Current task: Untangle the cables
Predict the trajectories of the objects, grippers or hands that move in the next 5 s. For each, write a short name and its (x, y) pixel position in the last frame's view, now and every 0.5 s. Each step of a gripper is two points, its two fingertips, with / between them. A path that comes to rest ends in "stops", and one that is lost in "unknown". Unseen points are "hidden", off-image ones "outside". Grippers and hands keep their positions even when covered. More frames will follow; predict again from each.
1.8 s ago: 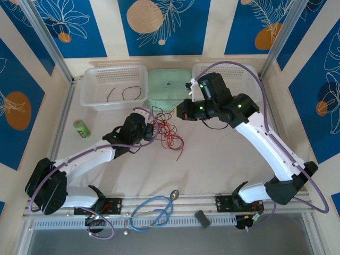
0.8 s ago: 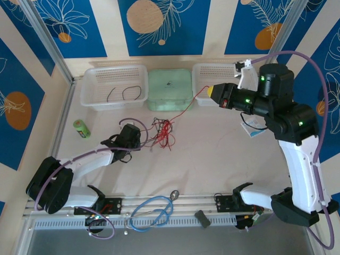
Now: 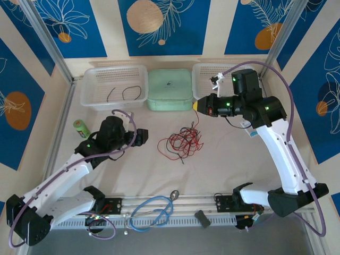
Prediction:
short red cable: (190, 133) (188, 132) (188, 132) (188, 132) (189, 128) (191, 122) (194, 119) (195, 118) (185, 124) (168, 133) (162, 136)
short black cable: (187, 136) (186, 136) (186, 136) (186, 136) (180, 137) (174, 139) (164, 138) (155, 136) (148, 137) (145, 138) (143, 138)
long red cable: (182, 145) (183, 145) (183, 145) (182, 146) (178, 146) (173, 147) (165, 145) (162, 143) (159, 144) (154, 146) (152, 148)
long black cable: (181, 143) (180, 143) (180, 143) (180, 144) (177, 144) (174, 145) (167, 144) (160, 144) (156, 145) (154, 145) (153, 145)
robot's left gripper: (129, 129)/(146, 132) (164, 131)/(175, 146) (182, 129)/(186, 145) (187, 129)/(189, 141) (187, 135)/(187, 135) (169, 139)/(170, 140) (157, 138)/(157, 138) (147, 135)/(148, 135) (136, 134)/(137, 135) (139, 134)/(140, 135) (141, 134)/(141, 135)
robot's right gripper: (195, 107)/(195, 107) (194, 105)/(194, 105) (193, 106)/(193, 106) (193, 106)/(193, 106) (196, 105)/(196, 105) (233, 93)/(233, 93) (252, 87)/(252, 87) (263, 90)/(263, 90) (275, 90)/(275, 90) (242, 97)/(242, 97) (167, 133)/(176, 135)

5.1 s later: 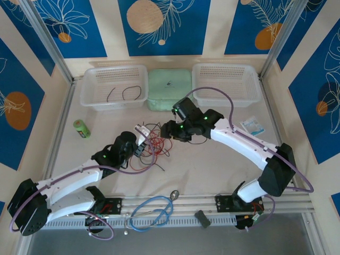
short red cable: (162, 136) (162, 136) (161, 134) (163, 129) (183, 113) (199, 88) (221, 74) (220, 78) (221, 84) stops
short black cable: (143, 138) (143, 138) (141, 137) (137, 136) (132, 137) stops
robot's left gripper: (141, 134)/(141, 134) (140, 133)/(140, 134) (137, 132)/(137, 132) (136, 124)/(137, 125) (126, 123)/(136, 128) (126, 122)/(143, 131) (122, 124)/(142, 131) (115, 128)/(136, 133) (111, 129)/(132, 133) (104, 140)/(125, 139) (107, 157)/(120, 154)
robot's right gripper: (164, 135)/(173, 137) (161, 138)/(165, 139) (171, 132)/(171, 132) (178, 122)/(178, 122) (200, 104)/(200, 104) (232, 81)/(232, 81) (243, 66)/(243, 66) (236, 75)/(237, 75) (243, 86)/(248, 88) (240, 85)/(253, 90) (234, 88)/(247, 94)

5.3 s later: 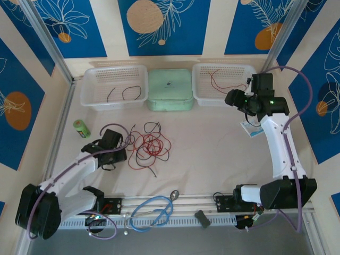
short black cable: (130, 137) (129, 137) (128, 137) (127, 137) (127, 138) (128, 137) (131, 135) (131, 134) (131, 133) (131, 132) (138, 129)
robot's left gripper: (110, 158)/(121, 155) (114, 154)/(125, 153) (123, 154)/(124, 154) (123, 153)/(126, 153) (123, 161)/(127, 160) (125, 157)/(125, 157) (126, 138)/(126, 138) (124, 135)/(124, 135) stops
robot's right gripper: (230, 99)/(243, 105) (232, 100)/(245, 106) (237, 101)/(250, 107) (236, 101)/(249, 107) (237, 101)/(249, 107) (237, 101)/(249, 107) (204, 112)/(216, 115) (155, 136)/(164, 138) (136, 114)/(144, 120) (123, 114)/(130, 119) (128, 119)/(128, 119)

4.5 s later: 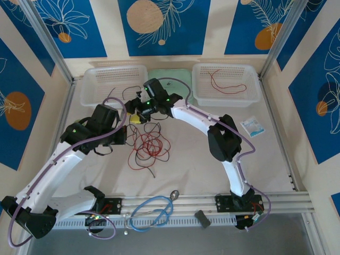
short black cable: (131, 132) (138, 129) (145, 127) (152, 124) (155, 119) (134, 106) (113, 94) (128, 63) (121, 63) (119, 50) (106, 70)
robot's left gripper: (124, 135)/(124, 135) (124, 135)/(124, 135) (109, 132)/(109, 132) (99, 130)/(99, 130) (97, 130)/(97, 130) (103, 112)/(103, 112) (107, 70)/(107, 70) (98, 52)/(98, 52) (97, 41)/(97, 41) (90, 30)/(90, 30) (86, 42)/(86, 42)
robot's right gripper: (123, 114)/(130, 120) (128, 119)/(128, 119) (159, 115)/(159, 115) (195, 113)/(195, 113) (216, 115)/(216, 115) (214, 112)/(217, 117) (208, 112)/(214, 120) (203, 118)/(210, 125) (207, 123)/(213, 130) (206, 126)/(213, 133) (206, 130)/(213, 137)

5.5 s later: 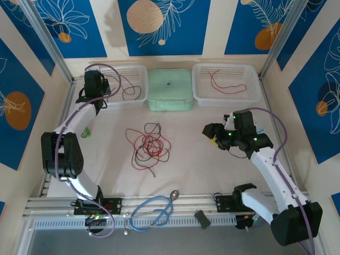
short black cable: (117, 87) (115, 94) stops
long red cable: (149, 148) (149, 148) (149, 148) (149, 148) (149, 148) (149, 148) (149, 148) (151, 148) (164, 145) (180, 142) (182, 142)
long black cable: (150, 147) (150, 147) (150, 147) (150, 147) (150, 147) (150, 147) (150, 147) (150, 147) (164, 145) (182, 142) (183, 143)
robot's left gripper: (99, 83)/(99, 83) (103, 103)/(114, 99) (103, 95)/(121, 91) (97, 100)/(117, 96) (110, 125)/(128, 122) (113, 146)/(127, 142) (127, 149)/(139, 147) (127, 149)/(139, 148) (121, 149)/(133, 147) (121, 150)/(134, 149) (150, 135)/(165, 138)
robot's right gripper: (203, 132)/(210, 139) (180, 147)/(190, 148) (162, 167)/(170, 161) (164, 147)/(173, 146) (163, 143)/(169, 142) (151, 136)/(157, 136) (158, 139)/(161, 139) (162, 144)/(168, 144) (179, 139)/(179, 139) (210, 140)/(210, 140) (195, 141)/(195, 141)

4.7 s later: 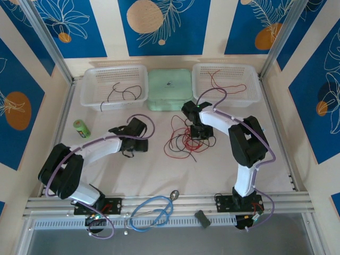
long black cable: (189, 141) (180, 143) (178, 141) (176, 142) (175, 142) stops
robot's left gripper: (129, 146)/(143, 146) (154, 139)/(168, 142) (145, 137)/(159, 139) (122, 148)/(138, 148) (124, 132)/(143, 133) (109, 134)/(130, 134) (97, 138)/(118, 136) (98, 139)/(119, 138) (99, 139)/(121, 139) stops
robot's right gripper: (205, 139)/(205, 139) (194, 143)/(194, 143) (205, 147)/(208, 147) (212, 146)/(217, 147) (195, 134)/(205, 134) (160, 140)/(168, 136) (148, 148)/(154, 141) (156, 175)/(165, 172) (153, 175)/(160, 173) (161, 173)/(164, 173) (174, 170)/(174, 170)

